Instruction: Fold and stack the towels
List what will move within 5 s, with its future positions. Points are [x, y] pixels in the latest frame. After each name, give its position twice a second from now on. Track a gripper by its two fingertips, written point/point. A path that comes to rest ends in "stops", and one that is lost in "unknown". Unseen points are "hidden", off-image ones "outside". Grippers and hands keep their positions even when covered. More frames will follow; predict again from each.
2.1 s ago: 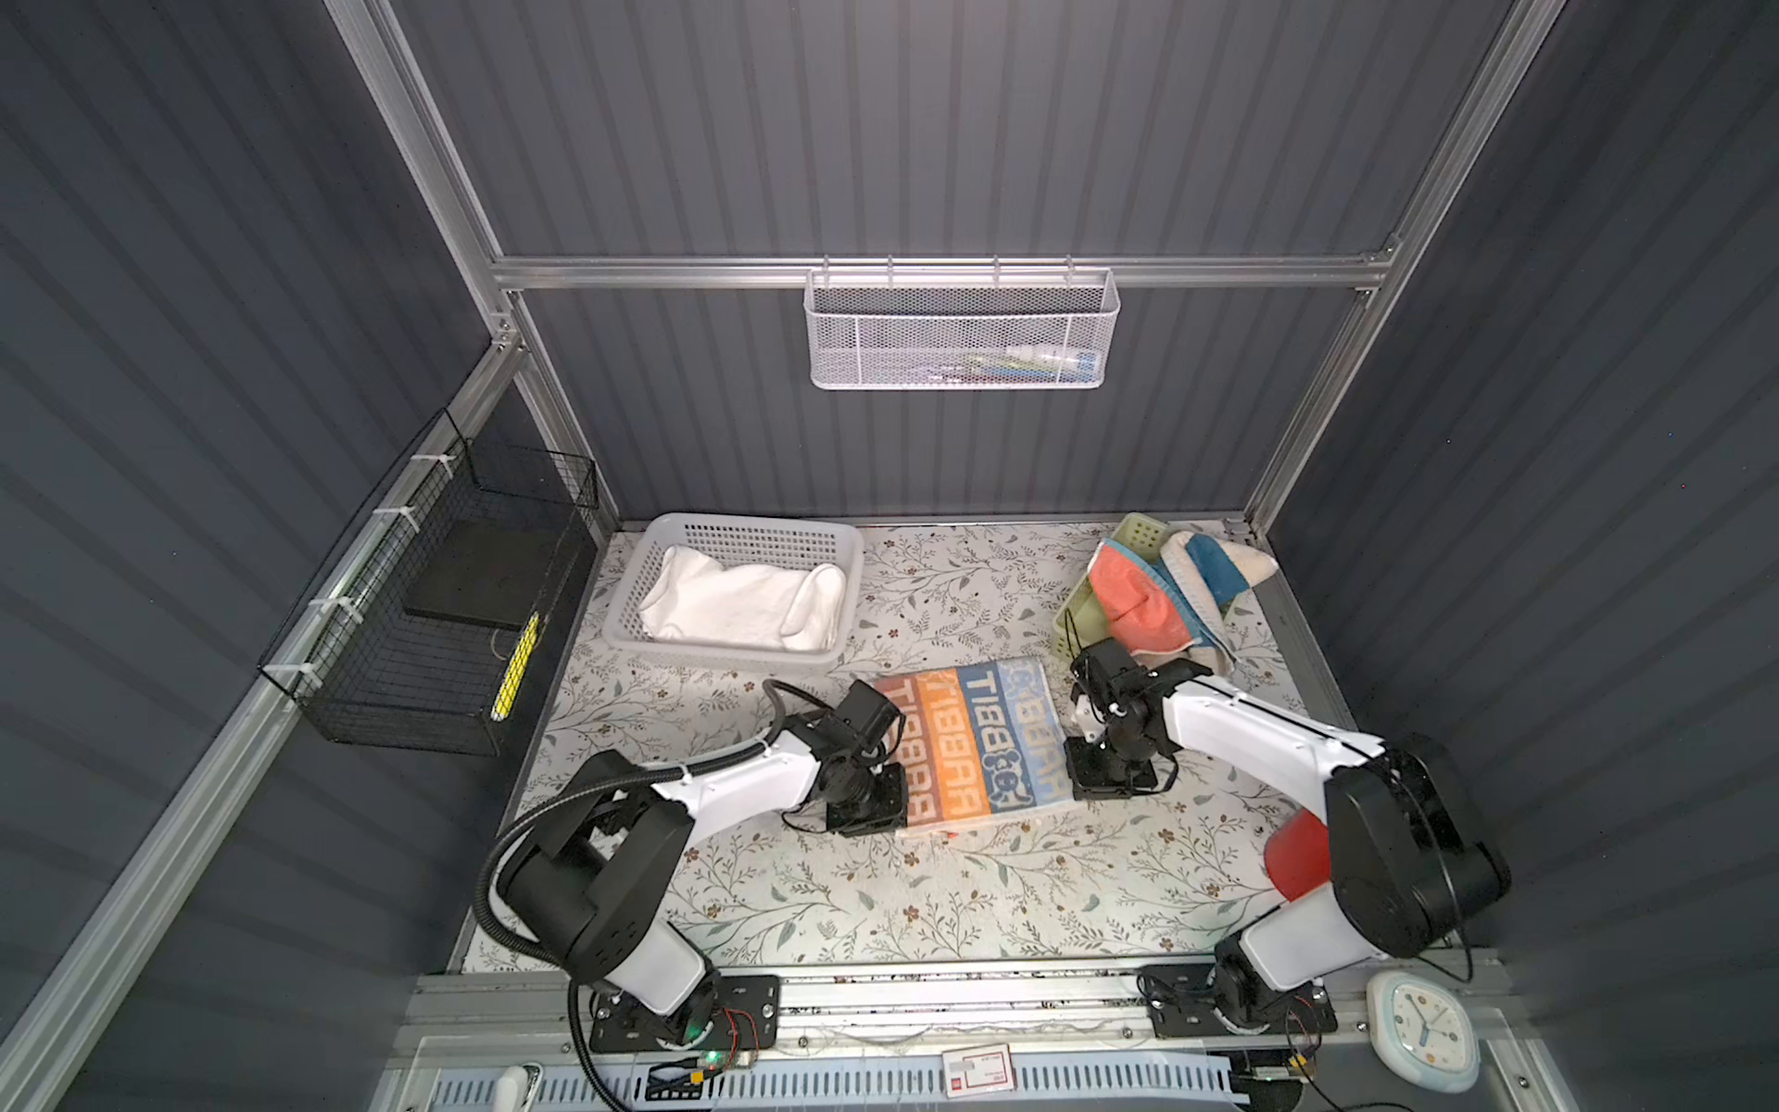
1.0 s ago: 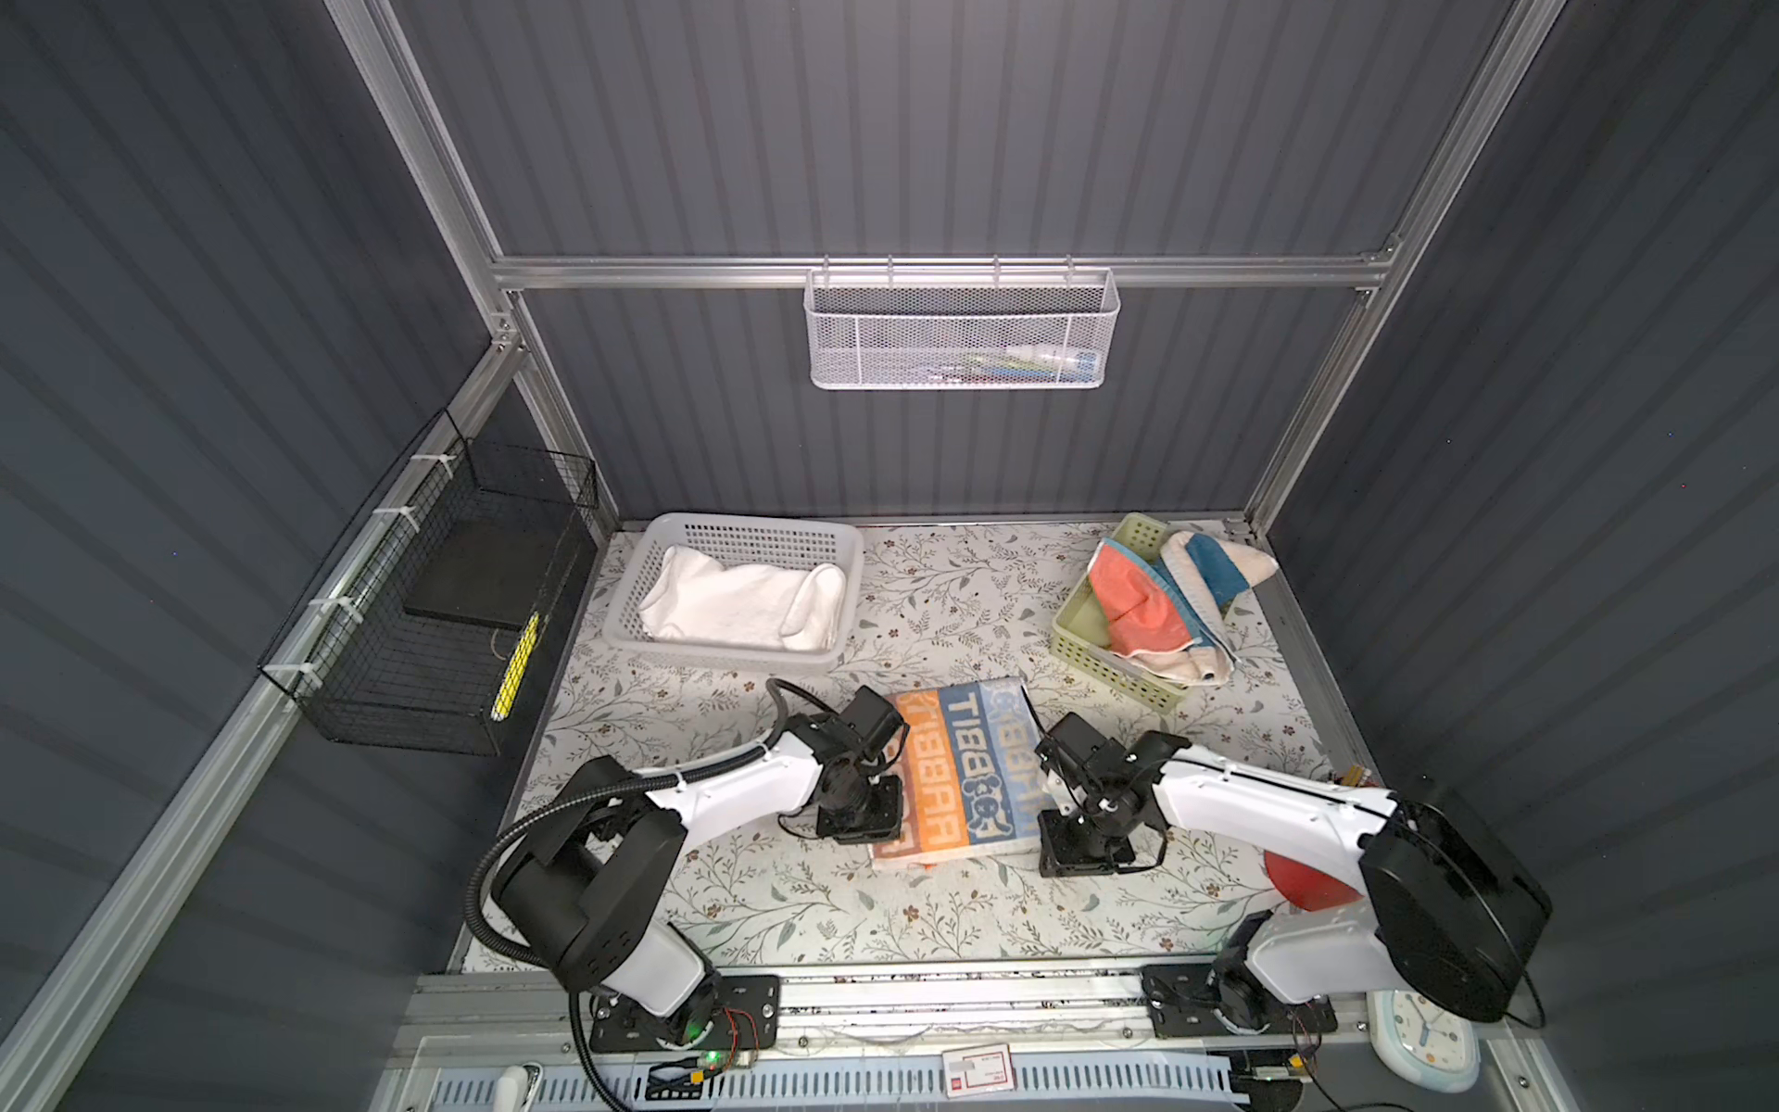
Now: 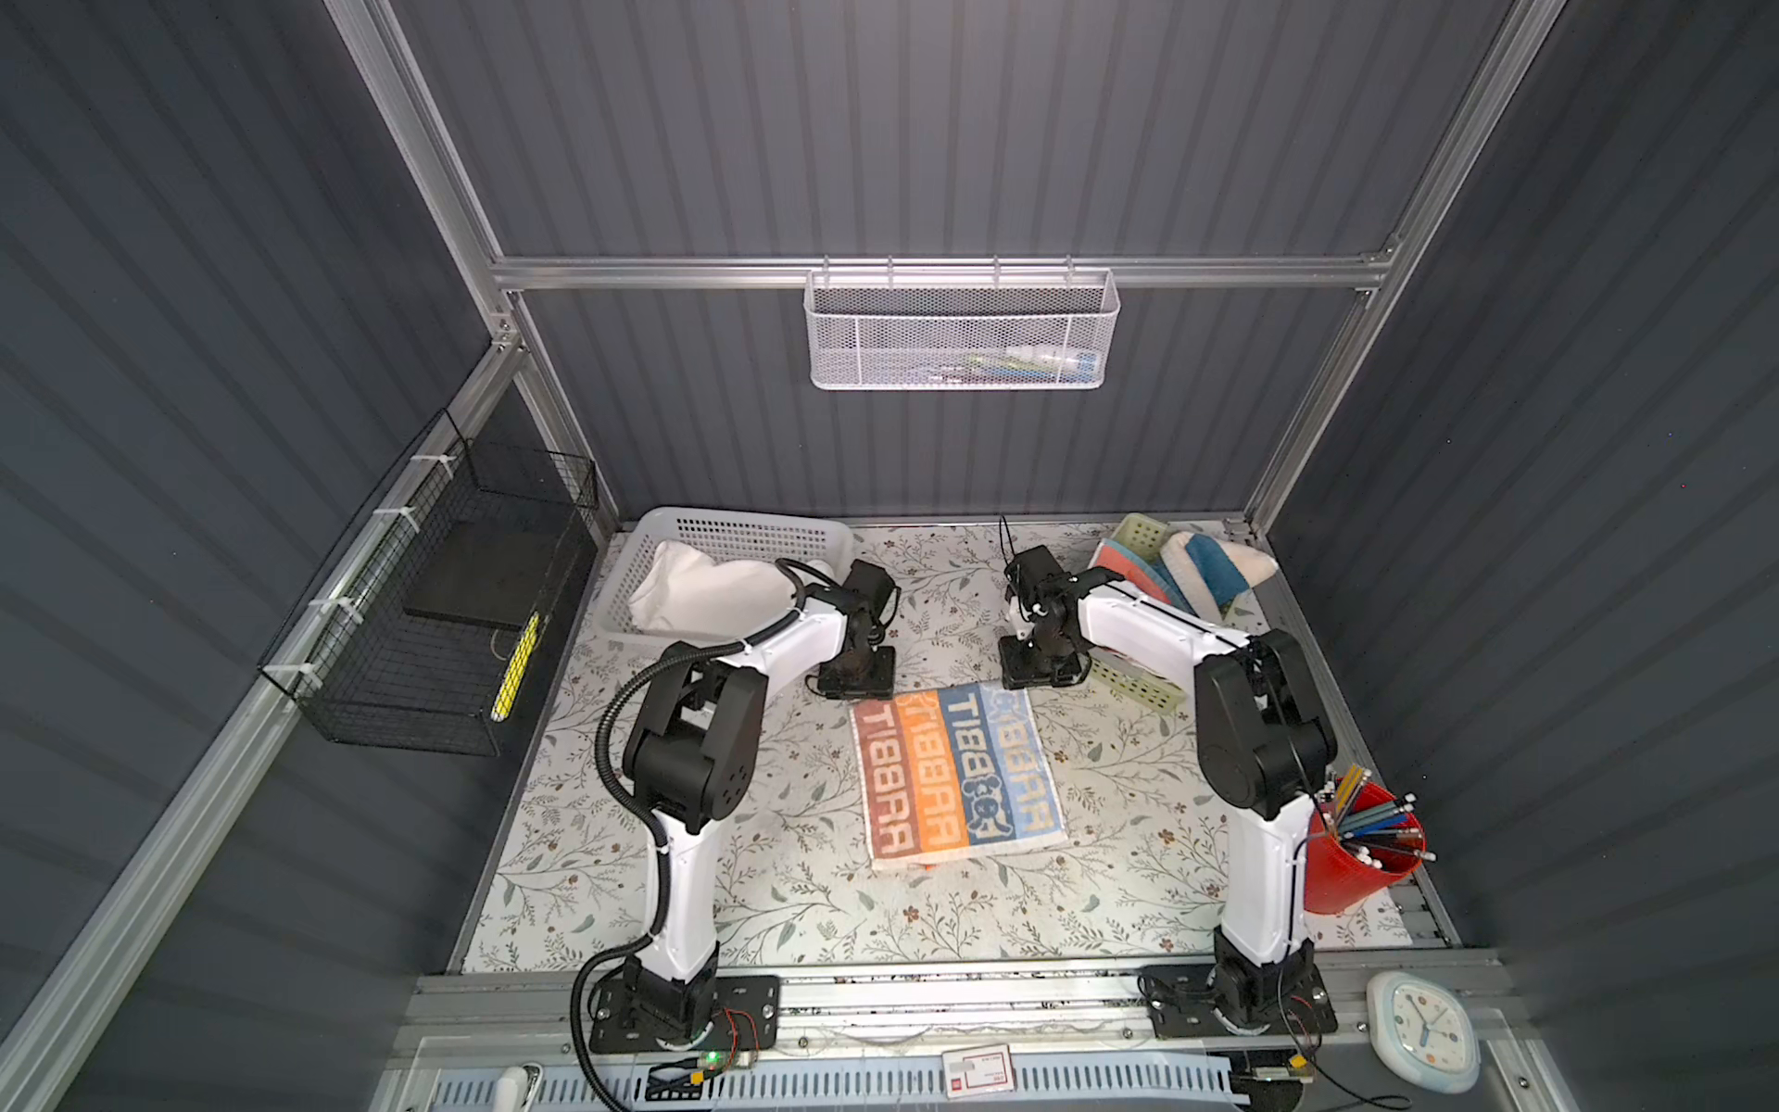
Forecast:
robot's left gripper: [854, 695]/[885, 695] [848, 705]/[878, 704] [875, 702]/[876, 702] [882, 669]/[883, 669] [866, 733]/[880, 735] [853, 775]/[882, 773] [863, 778]/[891, 768] [879, 757]/[880, 756] [888, 801]/[889, 801] [865, 831]/[899, 822] [873, 819]/[904, 805]
robot's right gripper: [1003, 685]/[1030, 682] [1004, 700]/[1028, 697] [1011, 686]/[1013, 686] [1017, 657]/[1017, 657] [1040, 728]/[1062, 724] [1039, 743]/[1073, 744] [1011, 721]/[1037, 723] [1029, 719]/[1030, 719] [1055, 733]/[1055, 734] [1059, 769]/[1088, 773] [1012, 767]/[1041, 765]

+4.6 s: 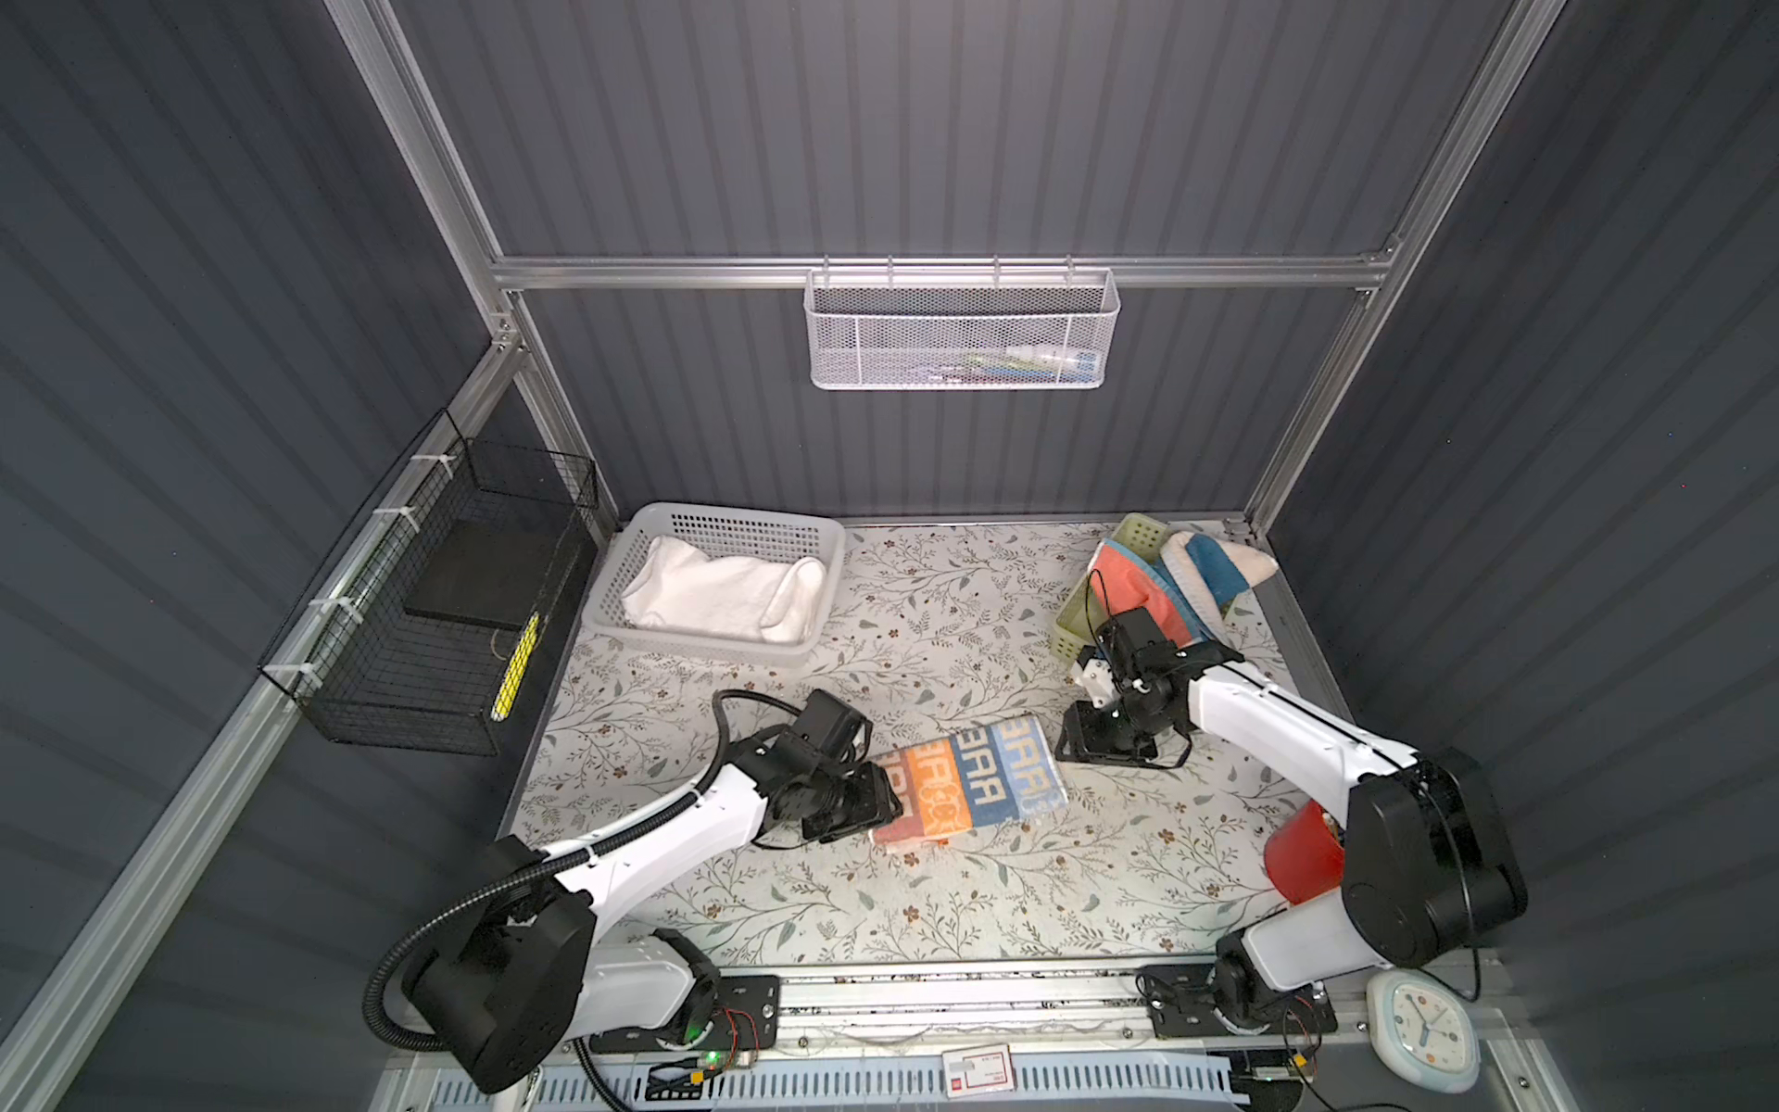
orange and blue lettered towel: [965, 781] [961, 783] [967, 784] [981, 790] [981, 790] [981, 790] [984, 781] [990, 759] [991, 740] [979, 733] [995, 743]
white plastic basket: [717, 578] [717, 578] [717, 584] [742, 589] [775, 595] [775, 595] [775, 595] [775, 595] [770, 594] [750, 589] [748, 589]
white towel: [723, 592] [723, 592] [723, 595] [745, 600] [778, 609] [778, 609] [778, 609] [778, 609] [774, 608] [758, 603] [756, 603]
robot's left gripper: [865, 822]/[899, 811] [872, 794]/[905, 781] [805, 614]/[833, 604] [867, 626]/[893, 619] [835, 647]/[873, 641] [856, 834]/[893, 812] [918, 810]/[929, 801] [957, 698]/[958, 698] [915, 712]/[928, 709] [883, 727]/[919, 723] [909, 731]/[943, 723]
robot's right gripper: [1056, 757]/[1086, 760] [1010, 775]/[1039, 773] [1026, 794]/[1055, 794] [1038, 806]/[1067, 808] [1042, 805]/[1074, 805] [1045, 803]/[1077, 803] [1044, 800]/[1076, 800] [1057, 769]/[1092, 767] [1045, 777]/[1080, 776] [1030, 803]/[1061, 801] [1054, 806]/[1086, 803]

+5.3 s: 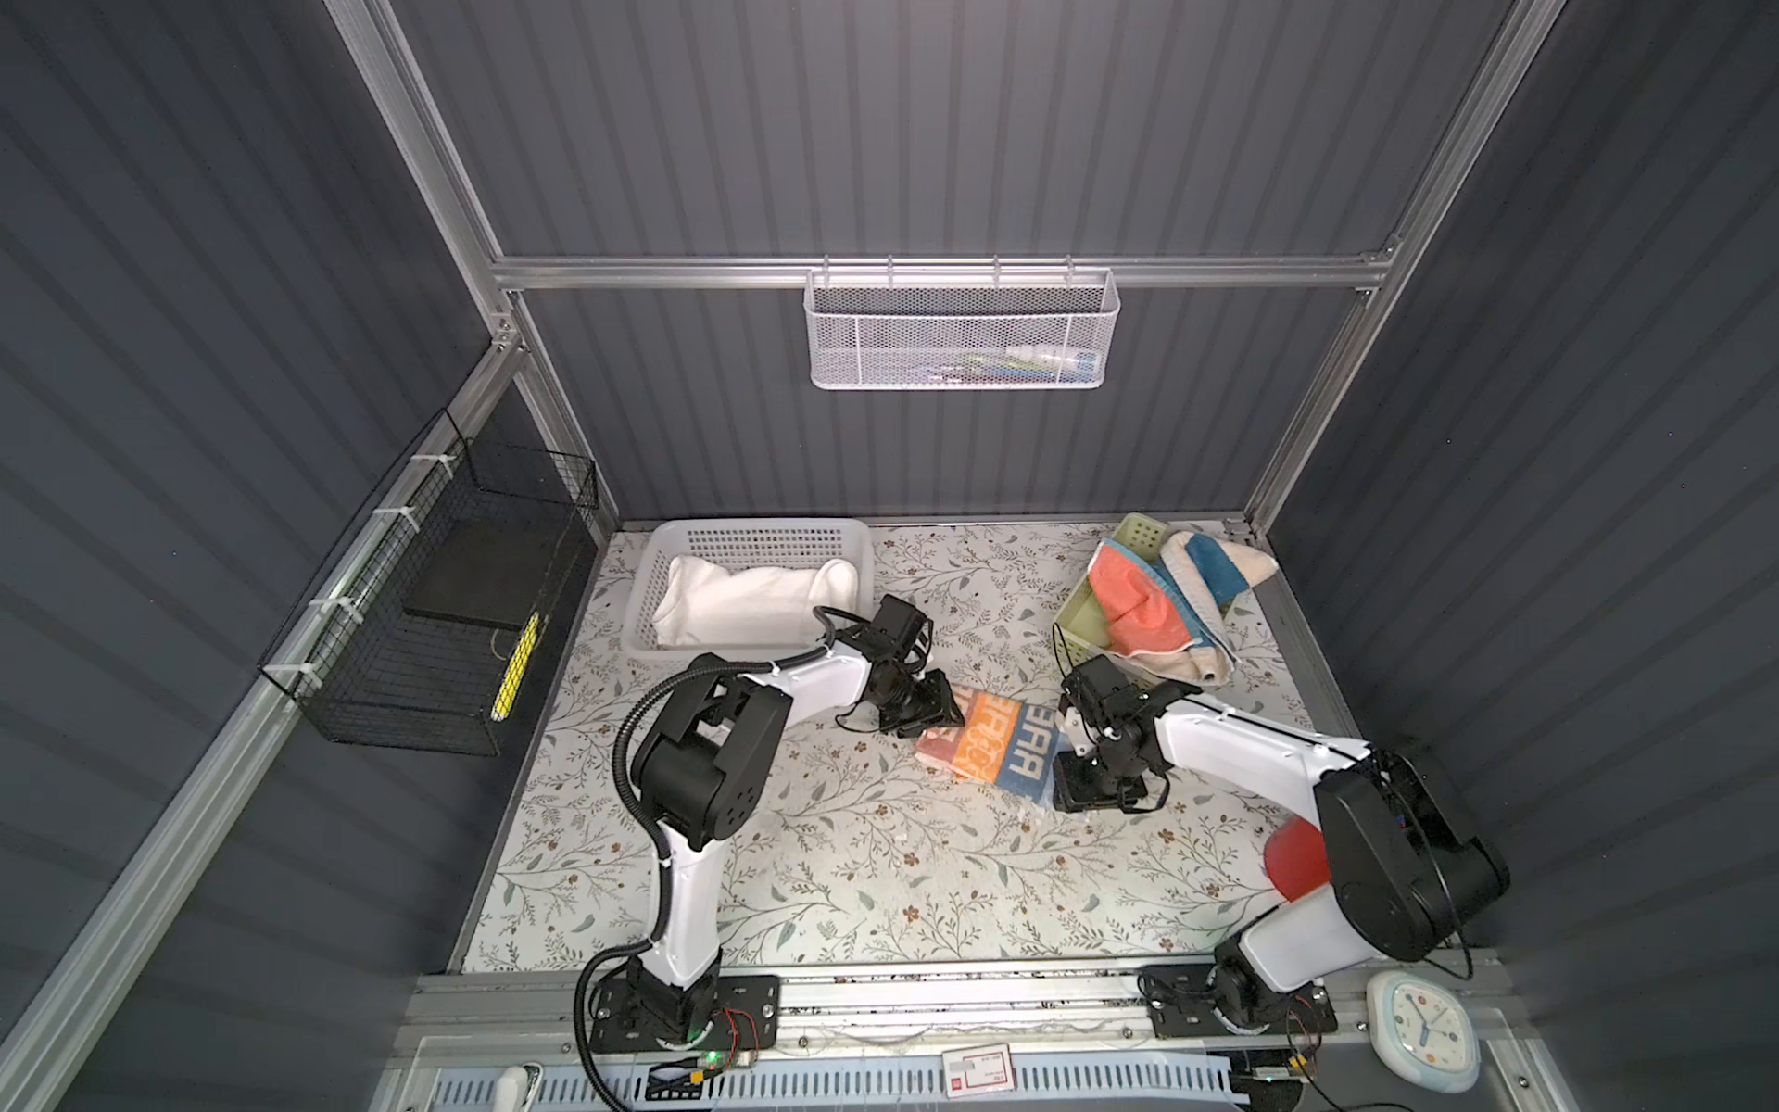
orange and blue lettered towel: [1004, 745] [1009, 720] [876, 570] [792, 590] [749, 599] stops
coral and brown bear towel: [1145, 603] [1145, 603] [1145, 603] [1145, 603] [1145, 607] [1145, 608] [1143, 607] [1137, 588] [1115, 569] [1049, 651] [973, 770]
blue and cream towel: [1209, 581] [1209, 581] [1209, 581] [1209, 581] [1207, 589] [1203, 599] [1198, 607] [1197, 609] [1192, 606] stops
robot's left gripper: [942, 732]/[964, 725] [961, 683]/[962, 683] [851, 537]/[852, 537] [728, 535]/[730, 535] [643, 586]/[700, 579] [726, 546]/[775, 541] [835, 586]/[879, 585] [842, 574]/[883, 575] [891, 595]/[929, 601] [878, 610]/[920, 616] [860, 676]/[899, 678]
robot's right gripper: [1057, 806]/[1087, 804] [1063, 772]/[1099, 769] [1053, 753]/[1090, 751] [1043, 715]/[1079, 711] [1096, 612]/[1140, 614] [1113, 597]/[1158, 603] [1099, 621]/[1121, 623] [1139, 521]/[1140, 521] [1134, 451]/[1136, 451] [1041, 570]/[1044, 569] [973, 722]/[1014, 719]

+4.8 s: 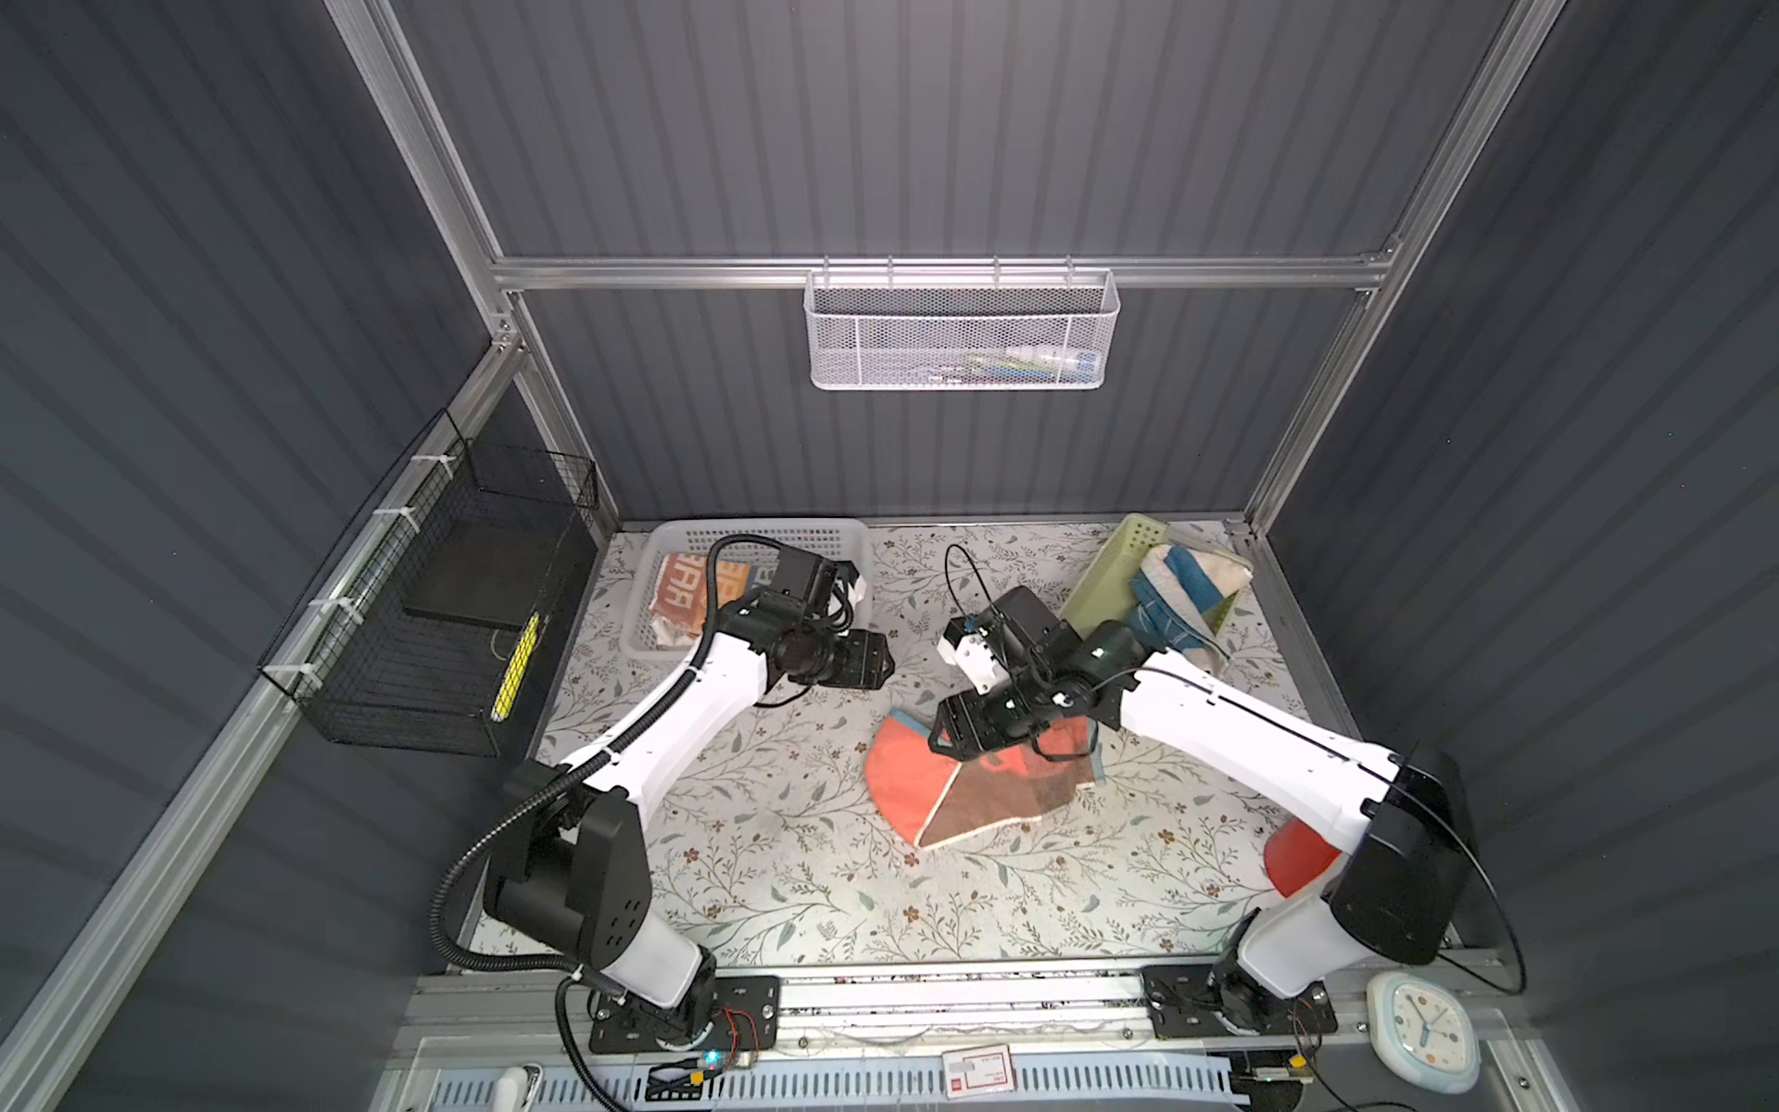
coral and brown bear towel: [976, 776] [970, 762] [959, 764] [948, 778] [948, 775] [948, 772] [947, 772] [942, 774] stops
robot's left gripper: [848, 666]/[892, 668] [913, 728]/[946, 734] [879, 762]/[905, 768] [839, 752]/[871, 762] [917, 671]/[952, 682] [973, 670]/[1013, 692] [995, 676]/[996, 677] [986, 652]/[986, 653] [961, 672]/[962, 672] [926, 701]/[927, 701] [924, 696]/[925, 696]
robot's right gripper: [932, 744]/[971, 733] [1019, 773]/[1064, 777] [1027, 789]/[1071, 797] [1034, 791]/[1082, 798] [1051, 798]/[1102, 803] [1046, 800]/[1087, 804] [1060, 803]/[1074, 804] [1065, 757]/[1066, 757] [1055, 752]/[1099, 755] [1043, 739]/[1088, 739] [1021, 747]/[1027, 748]

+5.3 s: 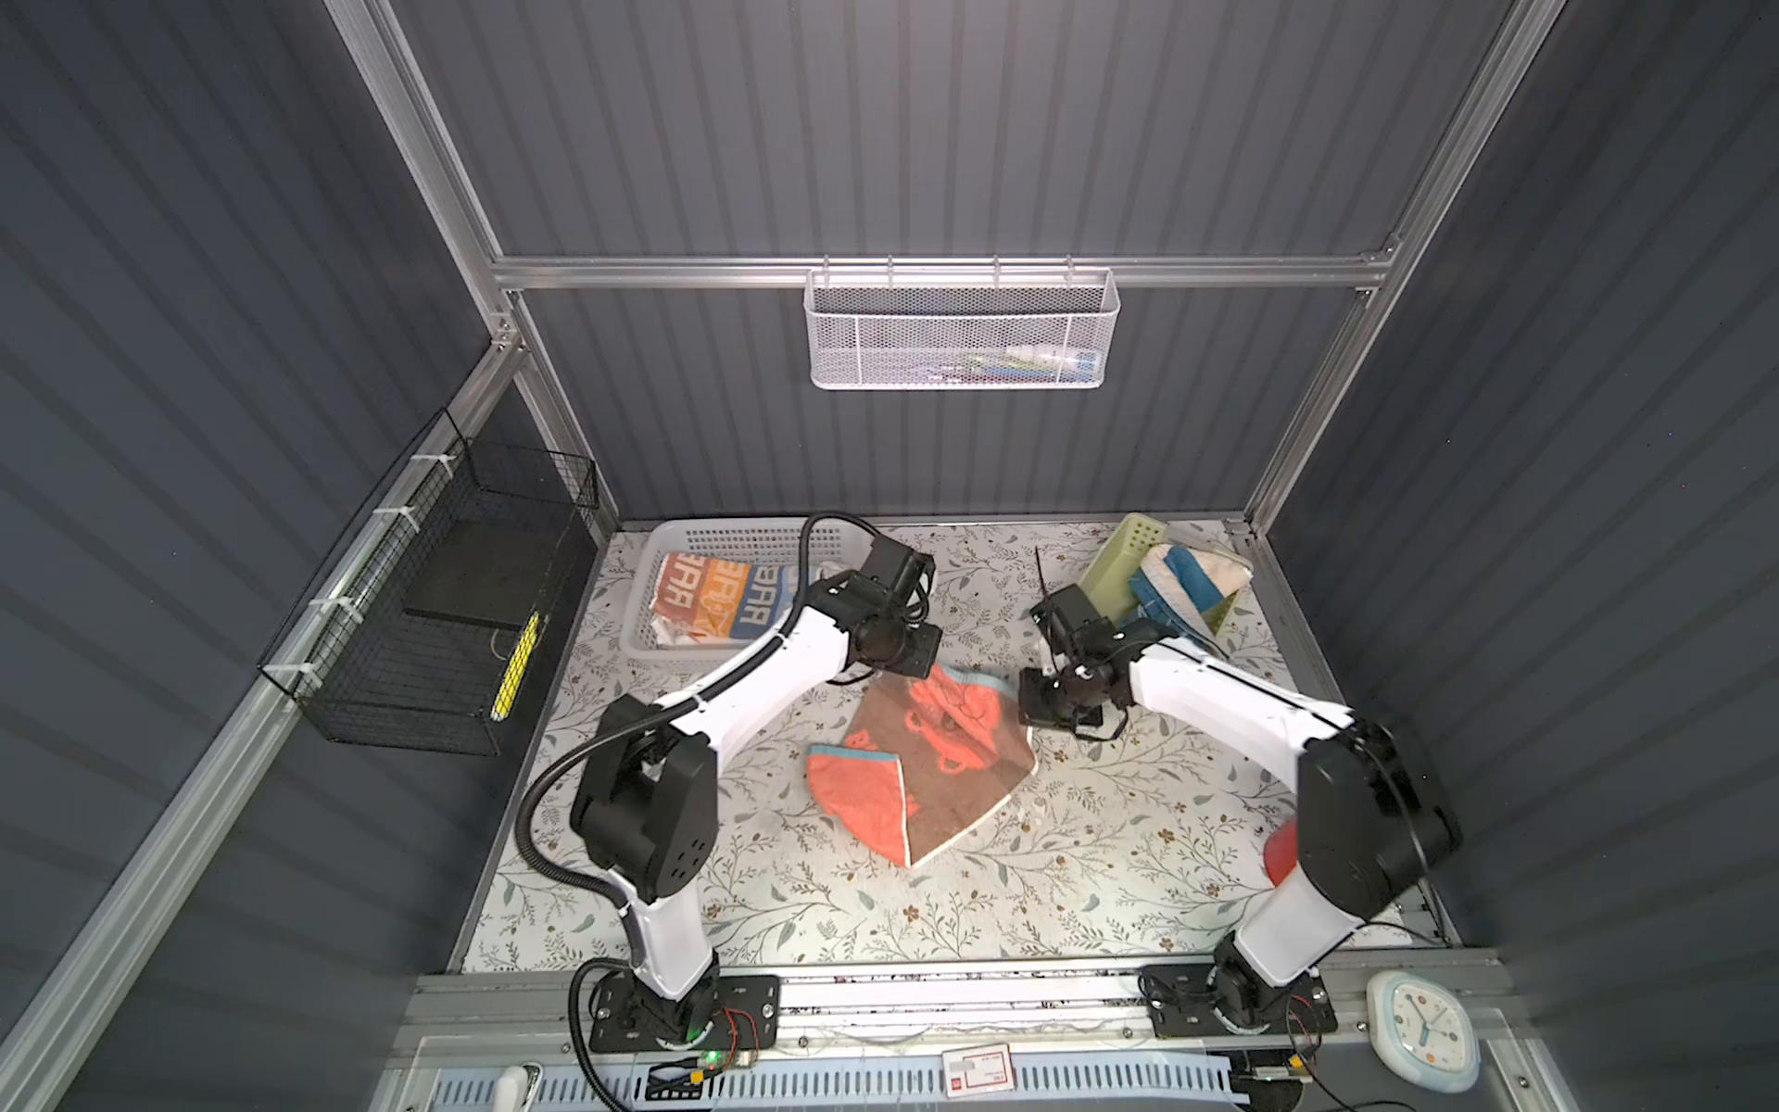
coral and brown bear towel: [928, 762] [973, 634] [1006, 653] [971, 669] [973, 655] [973, 697] [971, 701] [965, 706] [961, 725] [942, 730] [942, 770]
robot's left gripper: [923, 656]/[924, 656] [912, 557]/[913, 558] [910, 556]/[911, 556] [894, 524]/[895, 524] [903, 557]/[904, 557] [921, 658]/[921, 658] [909, 654]/[910, 654] [924, 669]/[924, 669] [897, 700]/[898, 700] [882, 721]/[883, 721] [846, 772]/[878, 773]
robot's right gripper: [1028, 717]/[1029, 717] [1115, 572]/[1116, 572] [1177, 571]/[1178, 571] [1082, 519]/[1083, 519] [1051, 536]/[1052, 536] [1039, 670]/[1040, 670] [1027, 699]/[1027, 699] [1034, 739]/[1034, 739] [1024, 773]/[1025, 773] [1021, 773]/[1021, 773] [1018, 820]/[1041, 812]

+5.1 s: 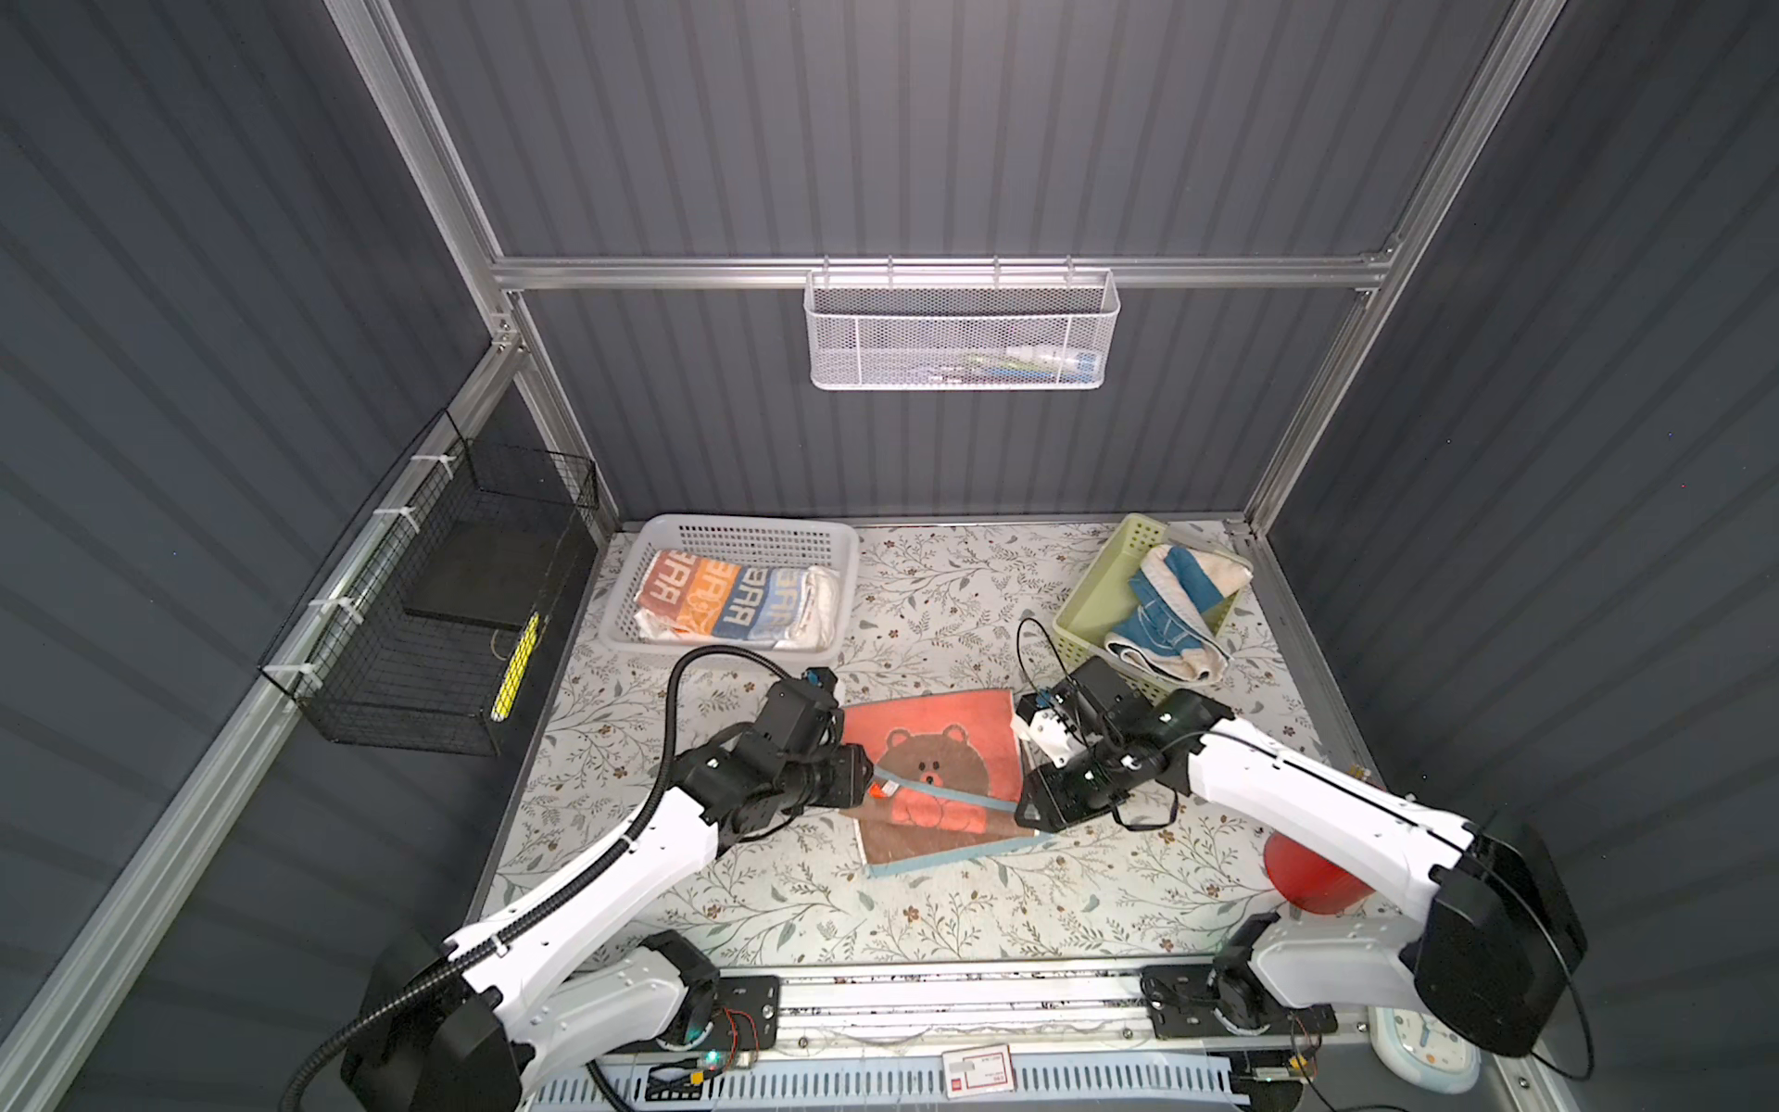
robot's left gripper: [838, 769]/[871, 771] [882, 757]/[903, 759] [882, 828]/[904, 833] [877, 815]/[900, 817] [883, 758]/[884, 757] [896, 750]/[896, 750] [899, 746]/[899, 745] [903, 744]/[904, 744] [903, 744]/[903, 744] [902, 743]/[902, 743] [845, 733]/[874, 724]
robot's right gripper: [1019, 820]/[1044, 812] [977, 759]/[994, 756] [943, 748]/[946, 748] [933, 743]/[954, 742] [886, 788]/[901, 784] [904, 851]/[917, 846] [928, 866]/[949, 858] [903, 765]/[909, 765] [900, 818]/[900, 818] [923, 884]/[928, 883] [1029, 866]/[1064, 870]

